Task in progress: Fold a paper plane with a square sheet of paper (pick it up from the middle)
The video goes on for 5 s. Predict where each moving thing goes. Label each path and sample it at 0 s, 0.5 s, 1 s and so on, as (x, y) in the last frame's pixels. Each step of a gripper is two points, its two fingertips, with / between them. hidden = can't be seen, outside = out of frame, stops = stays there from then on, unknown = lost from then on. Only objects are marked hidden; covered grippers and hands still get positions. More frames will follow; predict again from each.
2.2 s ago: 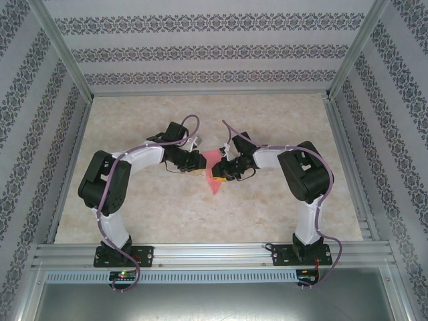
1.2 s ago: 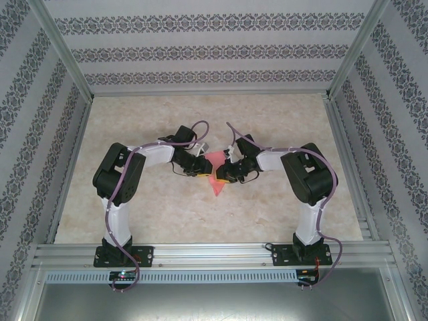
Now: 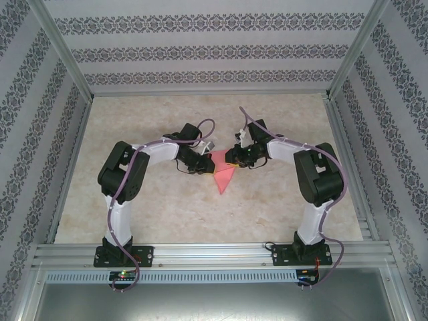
robot's left gripper: (215, 173)/(215, 173) (216, 174)/(216, 174) (217, 176)/(218, 176) (217, 176)/(218, 176) (218, 176)/(218, 176) (218, 176)/(218, 176) (216, 165)/(219, 165) (222, 178)/(224, 178) (222, 183)/(224, 183) stops
robot's right gripper: (225, 162)/(228, 163) (228, 168)/(231, 169) (230, 168)/(234, 169) (229, 169)/(232, 170) (230, 175)/(233, 176) (231, 176)/(233, 177) (231, 176)/(233, 177) (231, 176)/(232, 177) (231, 176)/(232, 176) (231, 179)/(232, 180) (227, 184)/(229, 184)

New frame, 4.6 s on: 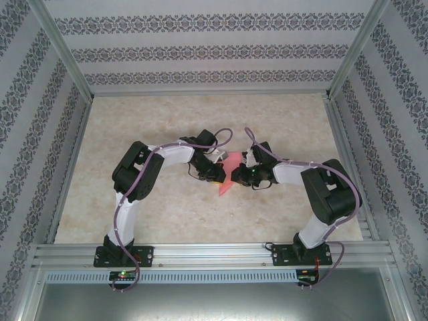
robot's right gripper: (231, 180)/(232, 180) (227, 184)/(229, 185) (225, 186)/(227, 186) (223, 187)/(225, 188) (223, 187)/(224, 188) (224, 190)/(225, 191) (223, 191)/(225, 192) (221, 195)/(223, 196) (220, 191)/(221, 191) (220, 195)/(221, 195) (232, 176)/(233, 177)

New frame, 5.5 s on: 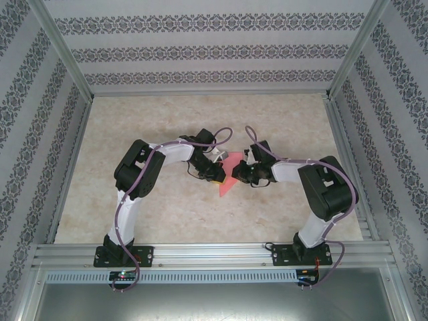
robot's left gripper: (222, 183)/(224, 183) (222, 184)/(224, 184) (222, 183)/(224, 183) (222, 183)/(224, 183) (222, 183)/(224, 183) (222, 183)/(224, 183) (217, 179)/(221, 179) (213, 175)/(220, 175) (216, 174)/(221, 174) (220, 176)/(220, 176) (219, 170)/(219, 170)
robot's right gripper: (233, 176)/(234, 176) (243, 171)/(244, 172) (241, 169)/(246, 171) (239, 171)/(244, 174) (237, 171)/(241, 173) (238, 170)/(244, 173) (238, 170)/(244, 173) (235, 169)/(241, 173) (235, 170)/(241, 173) (235, 166)/(241, 170) (235, 166)/(241, 170)

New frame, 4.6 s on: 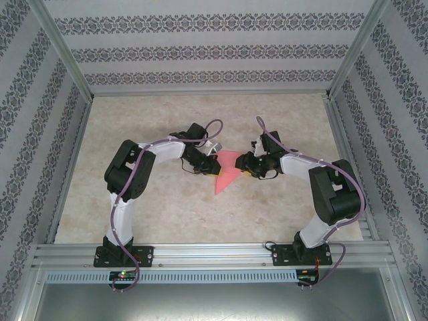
robot's left gripper: (220, 175)/(220, 175) (220, 169)/(221, 168) (220, 166)/(221, 166) (220, 166)/(220, 166) (215, 169)/(219, 168) (217, 173)/(219, 172) (221, 177)/(222, 177) stops
robot's right gripper: (236, 167)/(242, 170) (233, 164)/(239, 169) (231, 163)/(237, 168) (230, 161)/(232, 164) (232, 169)/(233, 170) (234, 173)/(234, 173) (234, 174)/(234, 175) (232, 171)/(235, 173) (230, 172)/(232, 173) (230, 174)/(233, 175) (228, 175)/(229, 176)

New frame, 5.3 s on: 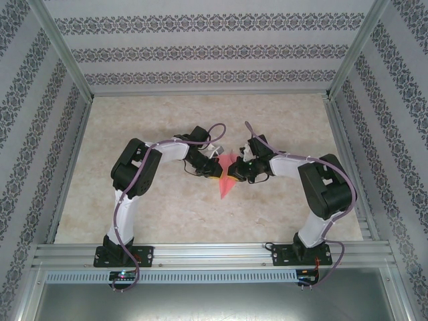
robot's left gripper: (221, 178)/(222, 178) (220, 177)/(221, 177) (218, 176)/(219, 176) (218, 178)/(219, 178) (218, 176)/(218, 176) (216, 170)/(218, 170) (212, 161)/(215, 161) (212, 167)/(218, 165) (213, 171)/(220, 170) (215, 175)/(221, 173) (218, 171)/(221, 170)
robot's right gripper: (227, 175)/(228, 176) (225, 176)/(226, 176) (224, 174)/(225, 175) (223, 175)/(224, 176) (222, 176)/(225, 177) (219, 174)/(225, 177) (219, 174)/(224, 176) (220, 175)/(224, 177) (223, 177)/(226, 179) stops

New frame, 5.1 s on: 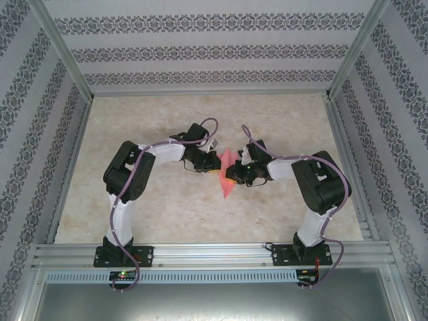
robot's left gripper: (219, 170)/(221, 170) (221, 168)/(222, 168) (221, 168)/(222, 168) (223, 165)/(223, 165) (224, 166)/(224, 166) (225, 167)/(225, 166) (225, 167)/(225, 167) (225, 167)/(225, 167) (225, 167)/(226, 167) (226, 163)/(227, 163) (219, 165)/(220, 165)
robot's right gripper: (225, 177)/(227, 178) (225, 175)/(227, 176) (230, 175)/(232, 176) (235, 165)/(237, 167) (235, 167)/(237, 167) (235, 167)/(236, 167) (235, 167)/(236, 167) (234, 165)/(235, 165) (234, 166)/(235, 167) (235, 165)/(237, 166) (234, 169)/(236, 170)

